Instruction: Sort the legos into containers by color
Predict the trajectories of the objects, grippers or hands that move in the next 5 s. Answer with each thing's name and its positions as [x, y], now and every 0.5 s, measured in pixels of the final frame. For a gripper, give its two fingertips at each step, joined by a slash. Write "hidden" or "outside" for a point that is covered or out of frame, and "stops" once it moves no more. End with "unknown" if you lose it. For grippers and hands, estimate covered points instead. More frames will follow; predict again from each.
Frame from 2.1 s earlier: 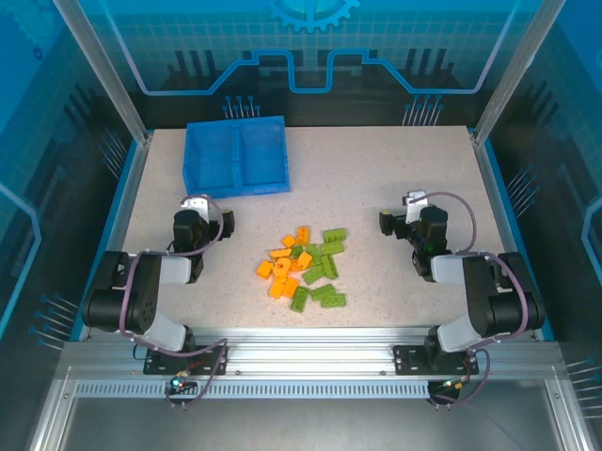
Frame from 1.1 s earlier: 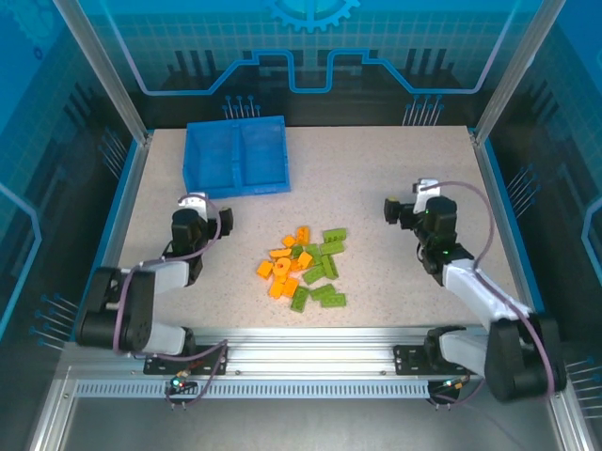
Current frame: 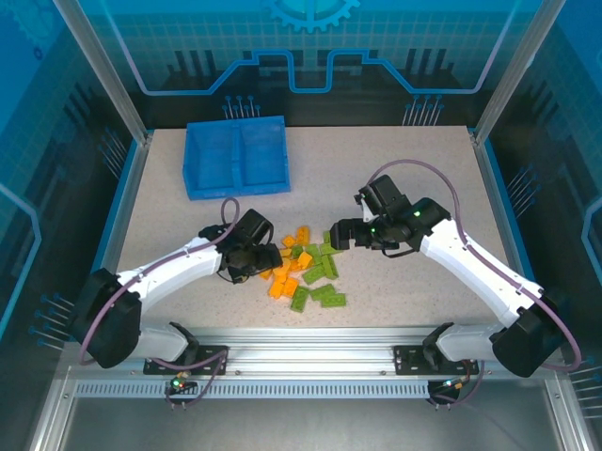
orange rectangular lego brick: [264, 270] [264, 270] [258, 274] hidden hidden hidden hidden [216, 160] stops
robot's left gripper: [248, 273]/[274, 263] [249, 272]/[273, 260] [245, 282]/[267, 272] [246, 280]/[260, 275] [222, 197]/[235, 190] [206, 168]/[215, 159] [208, 172]/[222, 157] [229, 158]/[252, 152] [248, 233]/[268, 263] [255, 245]/[269, 279] [254, 241]/[269, 276]
robot's right gripper: [337, 240]/[370, 240] [336, 241]/[370, 242] [337, 243]/[371, 243] [326, 249]/[359, 246] [316, 242]/[348, 234] [335, 241]/[369, 236] [343, 239]/[377, 237] [336, 224]/[371, 229] [327, 227]/[349, 237] [328, 229]/[345, 238] [333, 221]/[338, 223]

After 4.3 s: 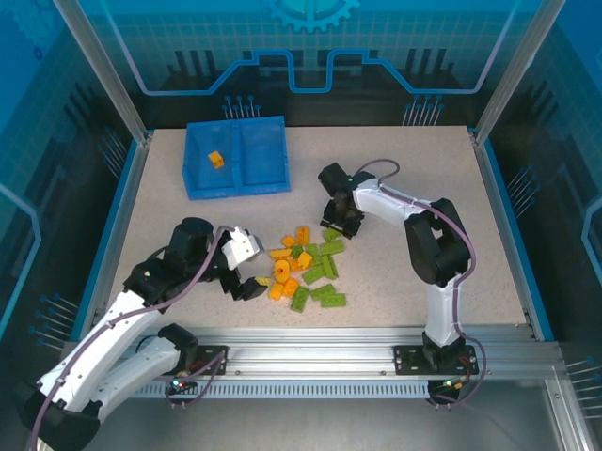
green lego plate: [333, 232] hidden hidden hidden hidden [267, 149] stops
orange rounded lego piece: [302, 236] [302, 236] [302, 236] [302, 236] [302, 236] [302, 236] [302, 236] [304, 236] [307, 235] [275, 207] [244, 179]
robot's left gripper: [254, 245]/[268, 279] [256, 243]/[270, 278] [232, 223]/[257, 254] [185, 209]/[223, 221] [184, 205]/[222, 216] [192, 208]/[228, 208] [265, 235]/[294, 229] [292, 235]/[311, 233] [296, 232]/[310, 231] [299, 230]/[309, 229] [280, 198]/[290, 196]
robot's right gripper: [330, 228]/[342, 234] [332, 230]/[342, 235] [288, 187]/[294, 186] [257, 167]/[262, 164] [252, 170]/[264, 164] [273, 163]/[293, 153] [335, 230]/[368, 226] [347, 237]/[381, 236] stops

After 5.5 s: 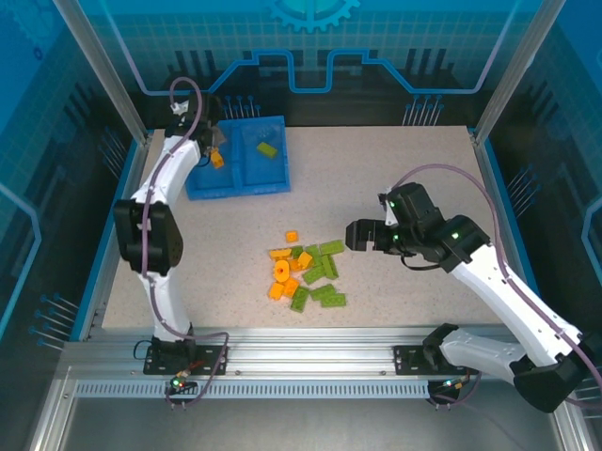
orange rounded lego piece: [213, 150] [214, 164] [220, 171] stops
green lego plate: [331, 247] [331, 247] [331, 247] [331, 247] [333, 249] [336, 238] [322, 205] hidden hidden hidden [265, 181]
robot's left gripper: [198, 143]/[208, 138] [197, 156]/[212, 149] [211, 149]/[230, 141] [264, 236]/[278, 271] [273, 254]/[276, 293] [274, 247]/[278, 287] [239, 207]/[265, 233] [178, 187]/[218, 190] [170, 189]/[211, 190] [176, 192]/[215, 193] [237, 229]/[264, 218]
robot's right gripper: [351, 236]/[385, 239] [359, 237]/[393, 241] [343, 240]/[378, 247] [322, 236]/[347, 251] [324, 242]/[339, 253] [337, 248]/[345, 254] [294, 187]/[305, 185] [252, 169]/[260, 163] [256, 162]/[270, 154] [252, 144]/[271, 135] [310, 198]/[340, 183]

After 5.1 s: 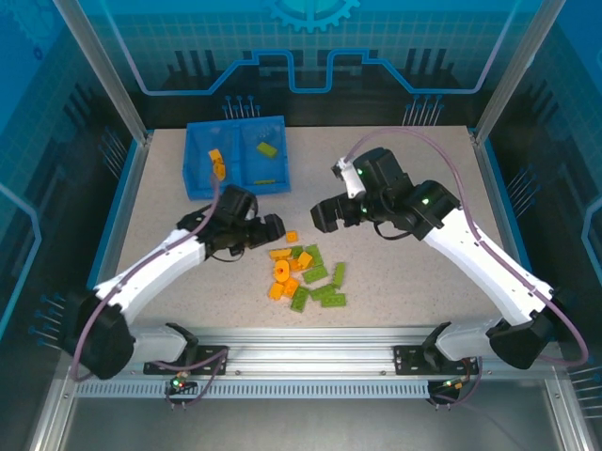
long orange lego brick: [280, 254] [280, 254] [274, 250] [262, 244] [262, 244] [263, 247] [256, 227] [237, 205] [219, 183] [208, 169] [208, 169]
robot's left gripper: [250, 242]/[278, 231] [259, 264]/[287, 251] [264, 258]/[287, 246] [243, 238]/[270, 232] [249, 233]/[272, 248] [260, 242]/[268, 246] [250, 218]/[258, 220] [194, 150]/[201, 148] [198, 158]/[210, 156] [219, 149]/[232, 146] [243, 227]/[261, 258]
robot's right gripper: [317, 214]/[349, 200] [319, 222]/[352, 214] [322, 222]/[356, 215] [328, 224]/[362, 218] [329, 225]/[363, 219] [333, 228]/[366, 223] [318, 232]/[349, 227] [324, 228]/[355, 224] [335, 226]/[367, 223] [321, 234]/[354, 231] [321, 252]/[350, 250]

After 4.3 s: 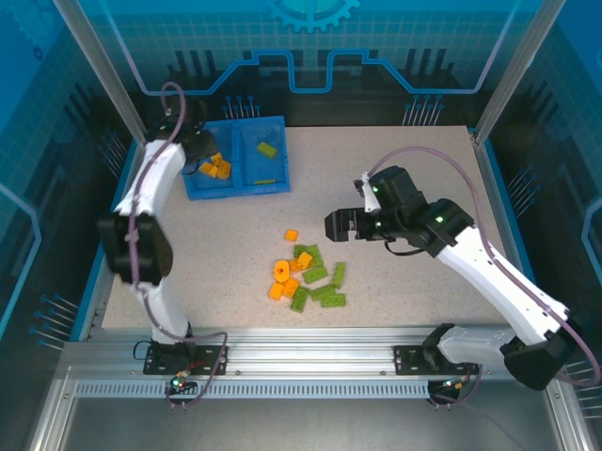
green lego plate: [339, 274] [339, 275] [339, 275] [338, 266] hidden hidden hidden hidden hidden [256, 168] [256, 168]
robot's left gripper: [196, 153]/[209, 148] [241, 202]/[258, 215] [257, 238]/[266, 278] [260, 243]/[268, 282] [230, 211]/[257, 241] [167, 199]/[207, 204] [170, 199]/[210, 204] [174, 200]/[213, 203] [237, 233]/[266, 226] [276, 241]/[299, 240] [279, 239]/[290, 239]
robot's right gripper: [330, 226]/[363, 224] [311, 248]/[343, 242] [327, 263]/[349, 265] [335, 267]/[342, 267] [275, 198]/[281, 195] [254, 172]/[259, 169] [252, 172]/[266, 165] [259, 167]/[281, 157] [308, 229]/[338, 214] [320, 239]/[352, 228] [323, 241]/[355, 232]

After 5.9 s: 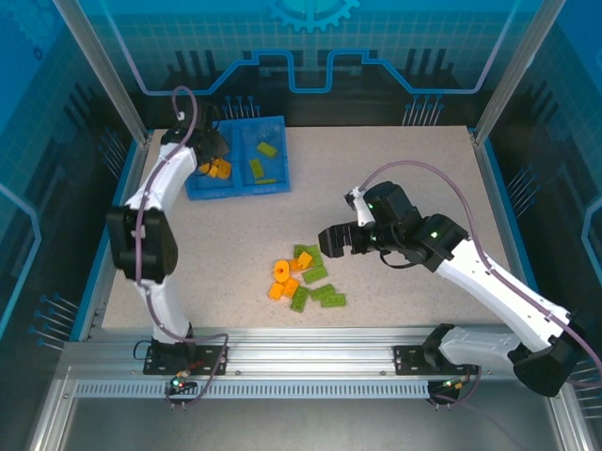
green lego plate: [323, 292] [323, 292] [323, 292] [323, 292] hidden hidden hidden hidden hidden [271, 170] [271, 170]
robot's left gripper: [209, 153]/[218, 149] [209, 167]/[222, 160] [209, 160]/[224, 151] [245, 225]/[265, 247] [256, 231]/[272, 264] [255, 229]/[272, 262] [191, 199]/[228, 201] [173, 209]/[209, 200] [179, 211]/[214, 203] [214, 220]/[245, 215] [293, 243]/[320, 257]
robot's right gripper: [323, 240]/[354, 233] [334, 239]/[366, 233] [324, 245]/[357, 239] [314, 285]/[343, 270] [312, 300]/[332, 287] [312, 285]/[329, 274] [267, 188]/[287, 178] [262, 169]/[276, 157] [263, 169]/[278, 150] [285, 170]/[311, 146] [342, 241]/[373, 225]

